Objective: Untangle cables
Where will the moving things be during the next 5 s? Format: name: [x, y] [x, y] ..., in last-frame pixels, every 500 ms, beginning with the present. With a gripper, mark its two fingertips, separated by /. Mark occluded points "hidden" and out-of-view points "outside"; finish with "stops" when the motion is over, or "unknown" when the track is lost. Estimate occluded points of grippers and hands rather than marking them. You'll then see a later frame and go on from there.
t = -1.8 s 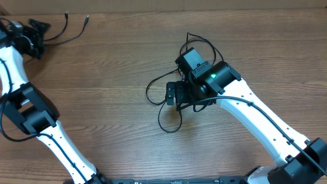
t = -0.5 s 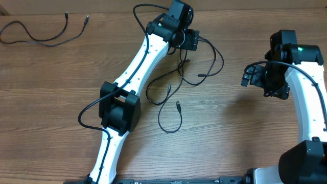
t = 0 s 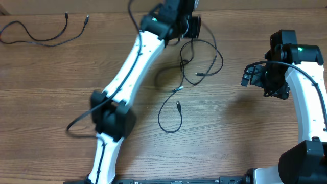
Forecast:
black cable with silver plug: [187, 59] [181, 47] [184, 37] [167, 44] [149, 51] [138, 57] [147, 56] [156, 54] [177, 40] [119, 32] [78, 39]
thin black USB cable: [187, 84] [176, 82] [174, 82] [170, 83] [166, 84] stops
robot's left gripper: [198, 26]/[198, 26] outside [184, 2]/[184, 2] outside outside [113, 6]/[113, 6] outside outside outside outside outside

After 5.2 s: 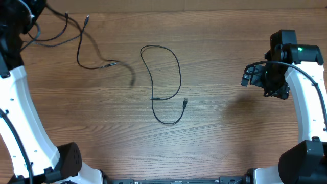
black cable with silver plug: [82, 43] [45, 61] [38, 80] [40, 82] [41, 84] [41, 84] [41, 81] [42, 73] [43, 71] stops
robot's left gripper: outside outside outside [26, 79]/[29, 73] [17, 96]/[25, 80] [16, 100]/[27, 84] [33, 92]/[33, 92] [37, 72]/[37, 72] [42, 75]/[39, 66] [52, 62]/[65, 47] [56, 54]/[72, 43]

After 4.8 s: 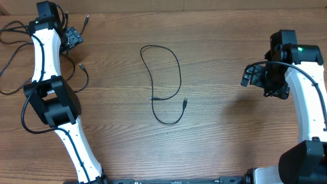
black cable with silver plug: [43, 71] [43, 71] [42, 73] [41, 76] [41, 78] [41, 80] [42, 83] stops
robot's left gripper: [60, 53]/[77, 42] [54, 51]/[69, 40] [56, 56]/[65, 50] [63, 63]/[63, 63] [61, 76]/[61, 76] [56, 87]/[67, 75] [51, 97]/[66, 80] [40, 105]/[57, 87] [29, 102]/[46, 80] [50, 108]/[60, 95] [55, 108]/[58, 102]

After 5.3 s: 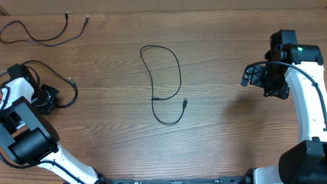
thin black USB cable: [164, 84] [164, 84] [164, 84] [164, 84] [164, 84] [164, 84] [163, 79] [135, 55] [137, 74] [135, 95] [109, 103]
robot's left gripper: [57, 106]/[57, 106] [67, 94]/[67, 94] [52, 98]/[62, 76] [130, 72]/[150, 67] [141, 70]/[158, 68] [138, 57]/[147, 53] [146, 44]/[146, 43] [135, 24]/[135, 24] [135, 42]/[135, 42] [117, 69]/[117, 69] [75, 79]/[75, 79]

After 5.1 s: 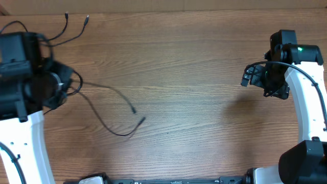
thin black USB cable: [104, 105] [83, 119] [76, 125] [73, 127] [73, 127] [71, 127] [62, 125] [49, 126] [43, 129] stops
robot's left gripper: [65, 82]/[65, 82] [30, 102]/[30, 102] [3, 108]/[3, 107] [6, 144]/[19, 120] [17, 151]/[30, 127] [20, 144]/[22, 142] outside outside outside [12, 123]/[20, 106] [56, 115]/[66, 102]

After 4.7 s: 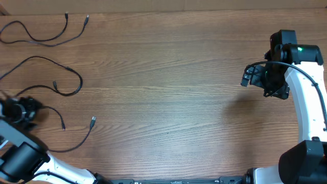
robot's left gripper: [38, 123]/[47, 107] [57, 117]/[67, 106] [54, 120]/[64, 110] [62, 119]/[62, 118] [66, 127]/[66, 127] [63, 136]/[63, 135] [51, 146]/[61, 127] [25, 158]/[30, 134] [12, 152]/[16, 131] [5, 153]/[9, 135] [5, 156]/[10, 138]

